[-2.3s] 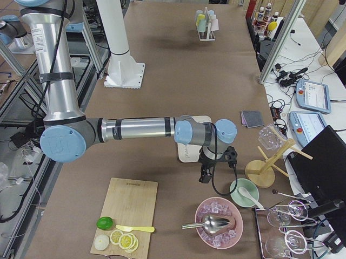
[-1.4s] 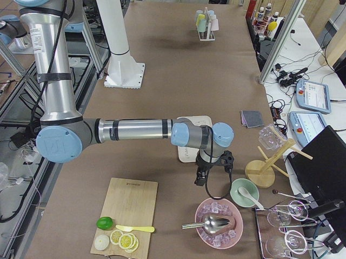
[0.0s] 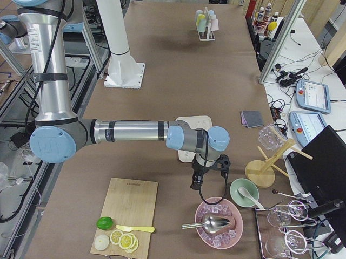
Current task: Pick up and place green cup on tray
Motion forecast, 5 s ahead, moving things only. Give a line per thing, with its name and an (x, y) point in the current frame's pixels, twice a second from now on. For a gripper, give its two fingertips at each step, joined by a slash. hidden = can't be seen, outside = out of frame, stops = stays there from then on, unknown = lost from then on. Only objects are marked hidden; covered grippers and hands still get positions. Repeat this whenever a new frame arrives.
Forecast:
cream rectangular tray: (196, 139) (196, 139) (196, 139) (196, 139) (196, 139) (196, 139) (196, 139) (196, 139) (196, 139) (196, 138) (196, 131)
robot's left gripper: outside outside outside outside/(194, 4) (200, 5)/(194, 10) (201, 4)/(193, 11) outside/(193, 6) (205, 3)/(195, 8) (205, 11)/(195, 15) (202, 19)/(193, 19) (200, 23)/(191, 22)
robot's right gripper: (194, 169)/(193, 187) (193, 170)/(192, 188) (193, 170)/(192, 188) (194, 170)/(193, 188) (194, 170)/(194, 188) (194, 167)/(194, 185) (198, 166)/(198, 183) (198, 161)/(198, 177) (199, 156)/(200, 171) (196, 157)/(198, 170) (196, 161)/(196, 164)

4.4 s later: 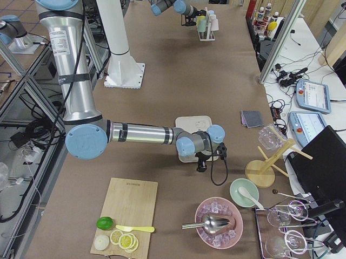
cream rectangular tray: (196, 139) (196, 132) (197, 125) (194, 110) (188, 84) (182, 76) (176, 75) (174, 74) (175, 75) (177, 76) (178, 77)
robot's left gripper: (202, 18)/(193, 19) (200, 22)/(191, 21) (199, 27)/(190, 25) (200, 29)/(192, 26) (201, 32)/(193, 29) (201, 33)/(194, 30) (202, 33)/(195, 30) (203, 32)/(195, 29) (203, 32)/(196, 29) stops
robot's right gripper: (197, 157)/(198, 170) (196, 161)/(196, 165) (197, 153)/(197, 154) (194, 125)/(194, 126) (186, 96)/(185, 96) (175, 85)/(175, 86) (171, 85)/(171, 86) (172, 87)/(172, 88) (174, 88)/(173, 88) (174, 87)/(173, 89) (183, 88)/(182, 99)

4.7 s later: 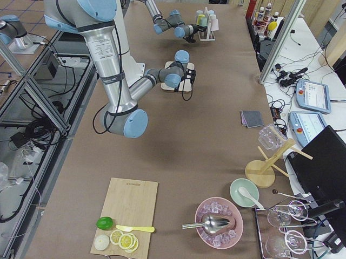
green cup: (203, 23) (204, 17) (205, 11) (206, 7) (208, 12) (209, 17) (209, 23) (206, 32) (202, 41) (195, 50) (188, 59)
robot's left gripper: (203, 30)/(197, 29) (203, 28)/(198, 26) (204, 21)/(198, 20) (207, 14)/(201, 14) (211, 17)/(204, 18) (213, 20)/(207, 23) (212, 24)/(206, 28) (211, 32)/(203, 36) (203, 42)/(195, 47) (191, 52)/(182, 55) (190, 62)/(182, 64)
robot's right gripper: (176, 85)/(175, 92) (189, 97)/(189, 109) (193, 131)/(193, 145) (189, 164)/(189, 183) (190, 171)/(191, 190) (193, 174)/(194, 193) (195, 172)/(197, 192) (194, 171)/(196, 191) (193, 169)/(194, 189) (192, 170)/(193, 190) (191, 172)/(192, 191)

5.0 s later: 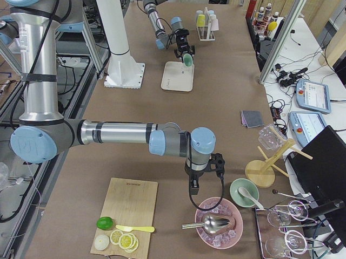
green cup: (188, 59) (185, 63) (181, 67) (180, 68) stops
robot's left gripper: (190, 62)/(182, 64) (190, 67)/(181, 68) (184, 70)/(176, 71) (182, 72)/(174, 73) (183, 71)/(174, 72) (184, 69)/(173, 71) (184, 67)/(172, 68) (183, 64)/(171, 66) (185, 60)/(173, 63) (194, 56)/(183, 60) (204, 45)/(194, 52)

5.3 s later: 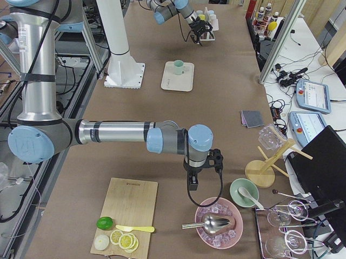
robot's left gripper: (210, 39)/(200, 48) (213, 36)/(204, 44) (216, 32)/(206, 39) (219, 19)/(210, 25) (214, 9)/(206, 12) outside/(203, 3) outside outside outside outside outside

